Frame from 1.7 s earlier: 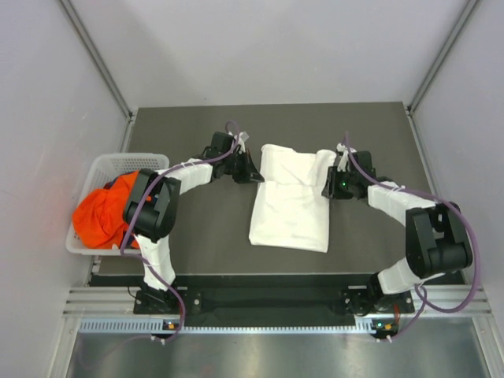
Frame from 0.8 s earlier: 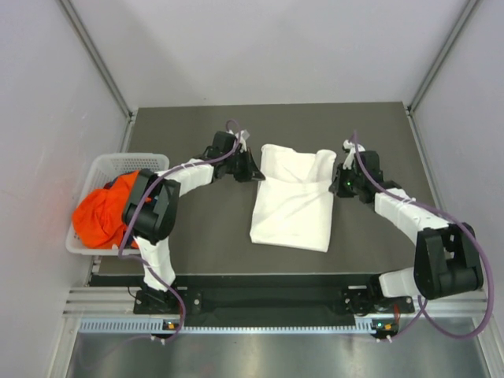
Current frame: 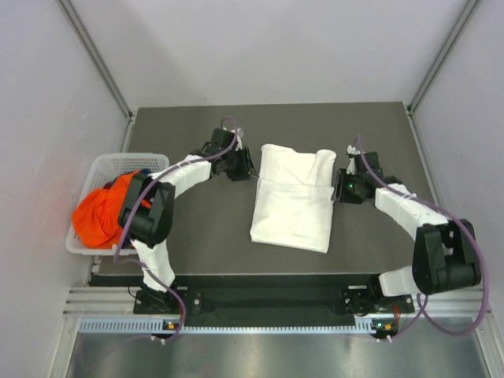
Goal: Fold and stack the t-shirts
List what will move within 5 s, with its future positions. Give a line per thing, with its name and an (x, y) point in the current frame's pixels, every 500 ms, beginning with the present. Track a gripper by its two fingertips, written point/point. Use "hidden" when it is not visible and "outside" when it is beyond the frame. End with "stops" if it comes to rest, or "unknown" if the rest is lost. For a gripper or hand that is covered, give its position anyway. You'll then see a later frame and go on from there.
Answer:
white t-shirt: (294, 198) (294, 198) (294, 198) (294, 198) (294, 198) (296, 202) (298, 206) stops
robot's left gripper: (252, 179)/(258, 177) (253, 231)/(259, 230) (246, 236)/(255, 234) (245, 244)/(256, 241) (250, 243)/(252, 242) (247, 246)/(247, 246) (246, 248)/(252, 246) (247, 251)/(255, 248) (252, 249)/(252, 249) (248, 243)/(254, 241) (253, 254)/(261, 251)
robot's right gripper: (333, 198)/(341, 199) (317, 231)/(323, 232) (319, 236)/(331, 239) (320, 247)/(332, 253) (321, 247)/(326, 249) (328, 253)/(328, 253) (330, 255)/(330, 256) stops

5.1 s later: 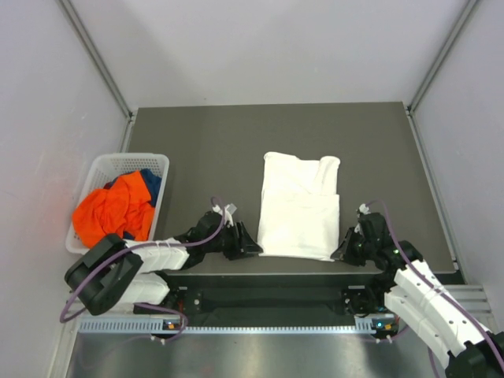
white t-shirt: (299, 207) (299, 207) (299, 207) (300, 204) (299, 193) (301, 183) (300, 173) (301, 166) stops
robot's left gripper: (254, 254)/(262, 251) (258, 252)/(258, 252) (259, 248)/(259, 248) (264, 231)/(264, 231) (261, 197)/(261, 197) (266, 159)/(266, 159) (277, 137)/(277, 137) (274, 130)/(274, 130) (267, 126)/(270, 124) (255, 156)/(260, 153) (256, 174)/(261, 171)
robot's right gripper: (333, 257)/(333, 257) (333, 256)/(333, 257) (335, 255)/(335, 255) (334, 244)/(334, 244) (336, 215)/(337, 215) (340, 176)/(341, 176) (335, 161)/(335, 161) (332, 146)/(332, 146) (331, 140)/(341, 146) (328, 161)/(339, 166) (329, 189)/(329, 190)

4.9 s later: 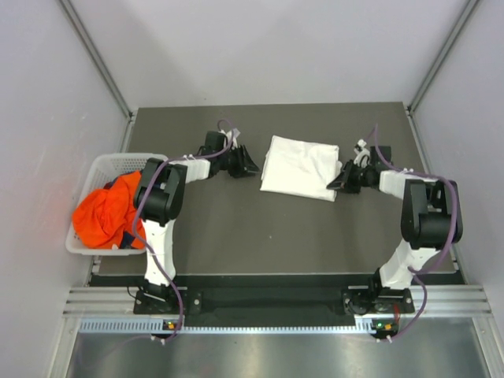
white t-shirt: (301, 168) (302, 169) (303, 170) (303, 174) (304, 179) stops
robot's left gripper: (255, 173)/(261, 171) (259, 177)/(264, 174) (262, 180)/(267, 177) (266, 186)/(266, 186) (260, 201)/(266, 198) (261, 159)/(267, 157) (272, 157)/(273, 156) (279, 150)/(279, 150) (278, 147)/(282, 145) (260, 154)/(266, 153) (250, 178)/(256, 175)
robot's right gripper: (329, 187)/(329, 187) (331, 192)/(335, 194) (336, 175)/(348, 181) (337, 188)/(338, 188) (339, 189)/(348, 193) (332, 164)/(344, 170) (331, 158)/(334, 160) (335, 154)/(335, 155) (339, 158)/(348, 166) (342, 167)/(356, 176) (339, 184)/(340, 184)

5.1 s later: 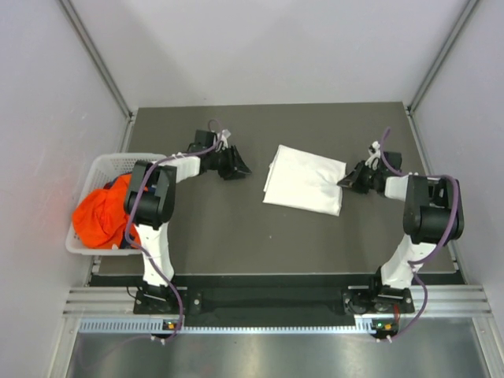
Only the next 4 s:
white t-shirt: (306, 180) (292, 180) (313, 167) (331, 156) (348, 147) (364, 138) (373, 132) stops
robot's right gripper: (338, 184)/(338, 184) (323, 175)/(324, 175) (332, 158)/(332, 158) (370, 138)/(370, 138) (400, 124)/(400, 124) (399, 121)/(408, 126) (414, 116)/(416, 117) (404, 134)/(405, 135) (410, 142)/(411, 144)

